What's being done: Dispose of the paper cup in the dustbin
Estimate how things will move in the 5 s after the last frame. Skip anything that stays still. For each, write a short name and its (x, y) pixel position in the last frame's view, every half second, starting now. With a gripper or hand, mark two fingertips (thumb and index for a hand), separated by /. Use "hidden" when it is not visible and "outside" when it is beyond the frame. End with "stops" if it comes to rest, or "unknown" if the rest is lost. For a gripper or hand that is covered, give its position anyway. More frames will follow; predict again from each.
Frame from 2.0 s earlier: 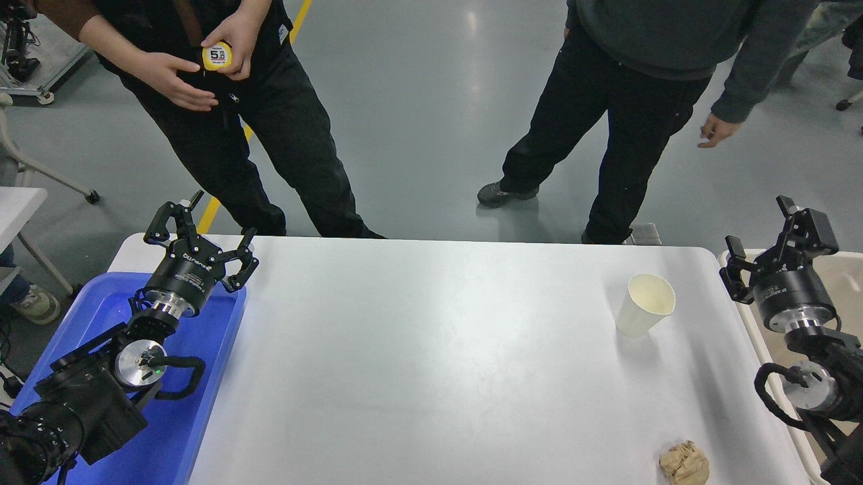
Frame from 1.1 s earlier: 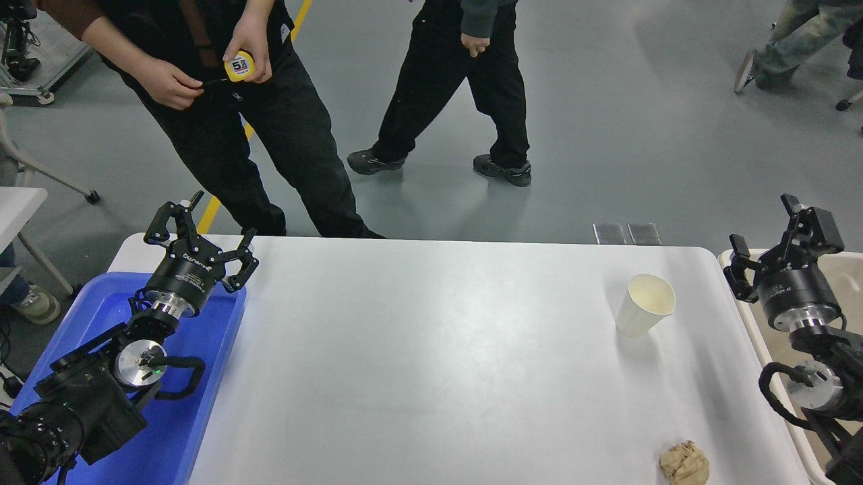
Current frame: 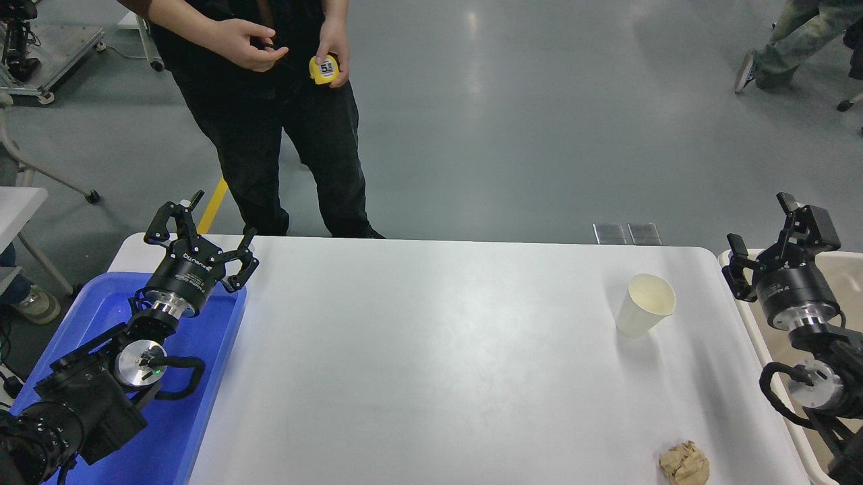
right gripper: (731, 236)/(781, 194) (735, 241)/(782, 199) (753, 234)/(786, 187) (754, 235)/(753, 191) (722, 238)/(710, 219) (675, 255)/(670, 249) (654, 278)/(647, 271) (648, 294)/(641, 285) (648, 303)/(642, 292) (658, 308)/(650, 295) (666, 310)/(659, 297)
left hand: (275, 34)/(287, 51) (266, 118)/(259, 131) (317, 133)/(312, 147) (403, 174)/(395, 186) (486, 181)/(475, 194) (561, 149)/(550, 162) (617, 145)/(617, 156) (674, 171)/(684, 180) (669, 167)/(678, 178) (648, 110)/(642, 122) (636, 72)/(622, 82)
right hand: (318, 59)/(330, 85) (412, 53)/(417, 61) (420, 73)/(425, 82) outside outside outside outside outside outside (827, 131)/(827, 141) (782, 124)/(781, 137)
passer-by's hand: outside (119, 15)/(135, 20) (37, 26)/(50, 33) outside outside outside outside outside outside outside outside

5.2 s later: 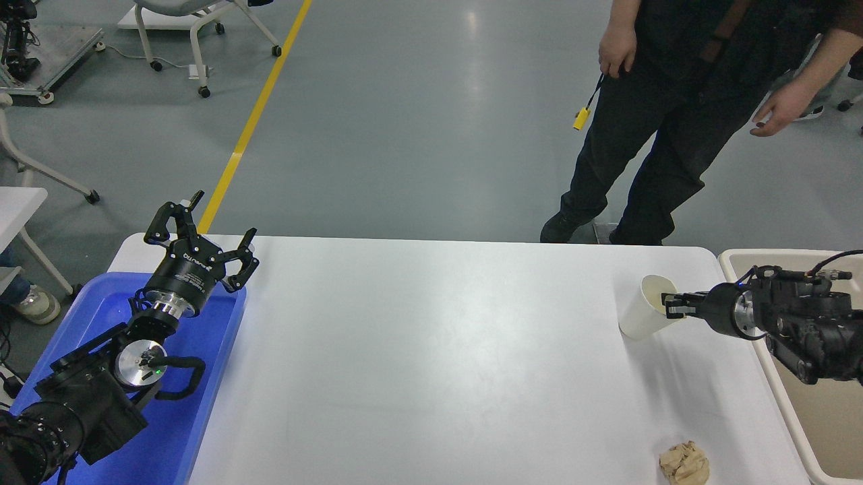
white paper cup: (649, 306) (655, 284) (702, 228) (756, 189) (815, 195) (860, 210) hidden (844, 346) (844, 345) hidden hidden
right gripper: (667, 310)/(662, 298) (678, 287)/(670, 276) (736, 232)/(721, 221) (794, 193)/(780, 181) (823, 189)/(809, 178) outside outside (862, 346)/(856, 339) (862, 348)/(855, 340) (862, 330)/(857, 322) outside
left hand: (628, 69)/(615, 77) (599, 78)/(590, 89) (580, 74)/(569, 82) (583, 73)/(571, 81) (580, 71)/(569, 80) (580, 71)/(570, 80) (583, 73)/(571, 81) (583, 72)/(572, 80) (582, 71)/(571, 79) (582, 72)/(571, 80) (639, 43)/(631, 59)
right hand: (754, 120)/(752, 133) (732, 87)/(736, 97) (727, 86)/(731, 97) (727, 86)/(731, 96) (726, 84)/(729, 95) (725, 84)/(727, 95) (726, 86)/(729, 96) (726, 87)/(729, 97) (725, 88)/(728, 98) (725, 89)/(729, 98) (714, 85)/(712, 94)

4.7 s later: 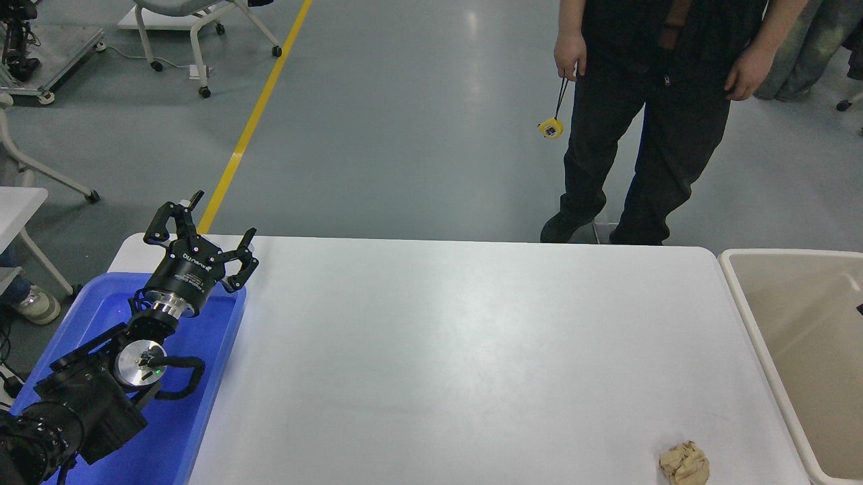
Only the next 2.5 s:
right gripper: (862, 317)/(858, 309) outside (850, 276)/(848, 211) (791, 126)/(846, 68) (740, 168)/(798, 123) (716, 207)/(769, 164)
left hand: (583, 73)/(572, 81) (677, 23)/(672, 44) (690, 3)/(682, 14) (688, 15)/(690, 26) (682, 7)/(674, 39) (682, 5)/(673, 38)
right hand: (725, 89)/(729, 98) (707, 82)/(700, 92) (722, 65)/(731, 87) (677, 3)/(678, 15) (685, 15)/(676, 31) (677, 15)/(676, 34)

